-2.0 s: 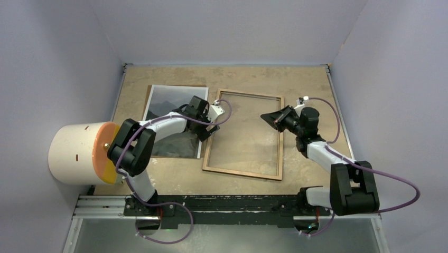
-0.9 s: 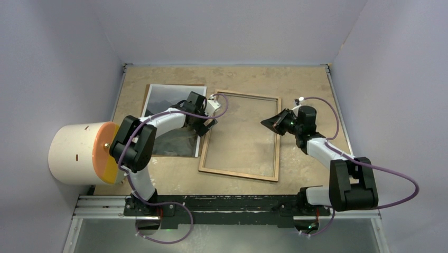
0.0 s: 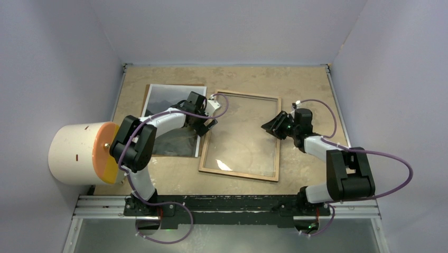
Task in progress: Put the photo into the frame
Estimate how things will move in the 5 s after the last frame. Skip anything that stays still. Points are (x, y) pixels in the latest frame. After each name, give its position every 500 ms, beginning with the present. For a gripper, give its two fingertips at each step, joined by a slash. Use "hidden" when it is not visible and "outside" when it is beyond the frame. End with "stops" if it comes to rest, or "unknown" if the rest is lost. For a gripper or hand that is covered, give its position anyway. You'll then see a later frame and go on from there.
clear glass pane: (243, 133) (244, 134) (244, 135) (244, 135) (244, 135) (245, 135) (251, 135) stops
robot's left gripper: (193, 118)/(205, 132) (193, 118)/(205, 132) (193, 118)/(205, 132) (193, 118)/(205, 132) (193, 118)/(205, 132) (194, 117)/(206, 131) (201, 114)/(213, 128) (171, 72)/(188, 83) (124, 88)/(140, 94) (127, 96)/(142, 103) (127, 96)/(142, 104)
robot's right gripper: (262, 126)/(266, 130) (257, 124)/(270, 132) (258, 123)/(274, 129) (261, 124)/(278, 130) (261, 125)/(276, 131) (260, 129)/(274, 135) (264, 126)/(278, 132) (239, 105)/(252, 110) (198, 102)/(211, 105) (197, 101)/(208, 104) (197, 100)/(204, 103)

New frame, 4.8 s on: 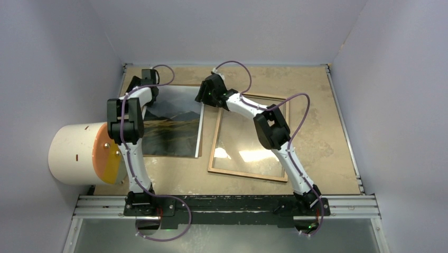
landscape photo: (173, 120) (172, 120) (170, 119) (171, 120) (194, 95) (269, 83) (310, 94) (291, 140) (265, 140) (257, 138) (256, 138)
robot's left gripper: (127, 97)/(142, 104) (128, 96)/(142, 104) (127, 96)/(142, 104) (127, 96)/(142, 104) (126, 94)/(144, 103) (126, 86)/(146, 95) (134, 92)/(153, 102) (135, 95)/(153, 104) stops
robot's right gripper: (196, 100)/(205, 102) (196, 99)/(202, 102) (191, 97)/(197, 101) (192, 101)/(194, 102) (198, 88)/(198, 88) (294, 59)/(294, 59) (311, 58)/(311, 58) (267, 115)/(267, 115) (251, 105)/(251, 105) (242, 103)/(242, 103) (244, 105)/(244, 105)

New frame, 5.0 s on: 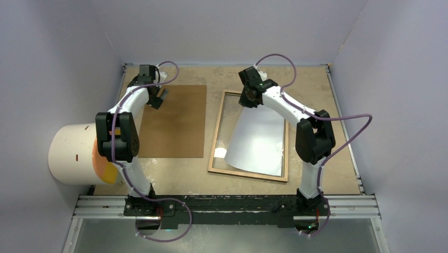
brown backing board: (174, 121) (174, 121) (174, 121) (174, 121) (174, 121) (174, 121) (175, 122) (174, 124) (169, 121) (176, 117) (194, 113)
robot's left gripper: (135, 96)/(153, 105) (135, 96)/(153, 106) (134, 96)/(153, 106) (132, 96)/(150, 106) (117, 95)/(134, 103) (123, 100)/(140, 108) (132, 101)/(149, 110) (133, 101)/(150, 110) (137, 101)/(153, 110) (152, 105)/(167, 113) (161, 90)/(174, 102)
robot's right gripper: (244, 105)/(244, 105) (239, 108)/(243, 109) (228, 107)/(245, 111) (221, 103)/(238, 109) (194, 109)/(211, 114) (197, 110)/(213, 116) (193, 109)/(208, 117) (193, 110)/(205, 121) (186, 97)/(194, 109) (188, 102)/(192, 107) (208, 107)/(208, 107)

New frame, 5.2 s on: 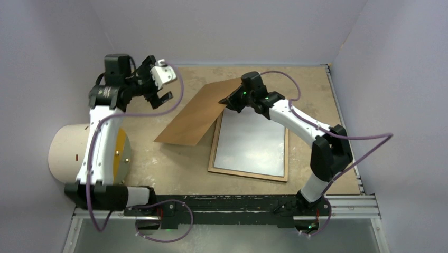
brown backing board: (199, 111) (199, 102) (197, 99) (194, 93) (191, 89) (197, 89) (197, 99) (198, 104) (202, 94) (200, 85) (221, 94)
robot's left gripper: (160, 73)/(171, 96) (170, 105)/(172, 130) (168, 112)/(166, 136) (167, 99)/(169, 107) (167, 91)/(168, 93) (169, 90)/(169, 91) (169, 99)/(169, 101) (169, 103)/(169, 104) (164, 67)/(171, 91) (140, 31)/(162, 53) (142, 61)/(162, 76)
robot's right gripper: (220, 102)/(220, 102) (219, 96)/(219, 96) (218, 94)/(218, 94) (216, 90)/(216, 90) (209, 88)/(216, 103) (228, 96)/(239, 82) (219, 119)/(224, 97) (210, 120)/(211, 103) (205, 95)/(205, 95) (219, 75)/(219, 75) (243, 80)/(243, 80)

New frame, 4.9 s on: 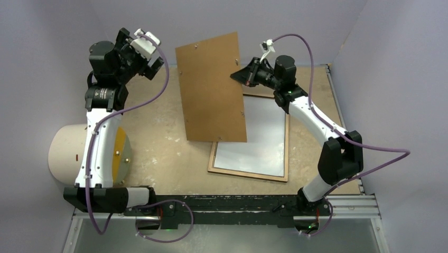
wooden picture frame: (252, 135) (252, 135) (252, 135) (252, 135) (251, 135) (249, 136) (235, 137) (226, 136) stops
landscape photo: (252, 136) (252, 136) (252, 136) (252, 136) (251, 136) (249, 136) (235, 138) (226, 136) (224, 136) hidden hidden
brown backing board: (212, 90) (245, 103) (257, 119) (258, 125) (252, 126) (249, 127) (235, 130) (226, 131) stops
robot's left gripper: (136, 40)/(159, 58) (152, 82)/(169, 96) (168, 91)/(181, 104) (168, 95)/(181, 108) (168, 95)/(181, 109) (168, 96)/(182, 110) (170, 100)/(183, 114) (176, 120)/(186, 133) stops
robot's right gripper: (232, 75)/(232, 75) (270, 88)/(270, 88) (285, 100)/(285, 100) (281, 106)/(281, 106) (275, 107)/(275, 107) (272, 110)/(272, 110) (258, 115)/(258, 115) (250, 117)/(250, 117) (248, 120)/(250, 123) (240, 118)/(252, 126) (239, 118)/(254, 125)

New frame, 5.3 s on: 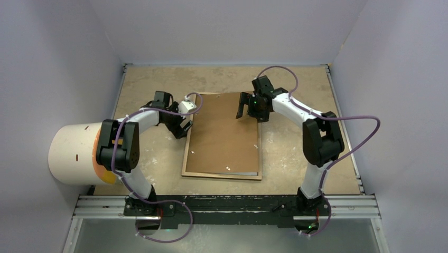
robot's left gripper: (177, 122)/(186, 135) (177, 122)/(186, 135) (177, 124)/(186, 136) (183, 130)/(187, 136) stops
robot's right gripper: (237, 118)/(254, 121) (240, 121)/(258, 123) (234, 115)/(251, 118) (201, 145)/(212, 144) (192, 147)/(200, 146) (186, 151)/(195, 150) stops

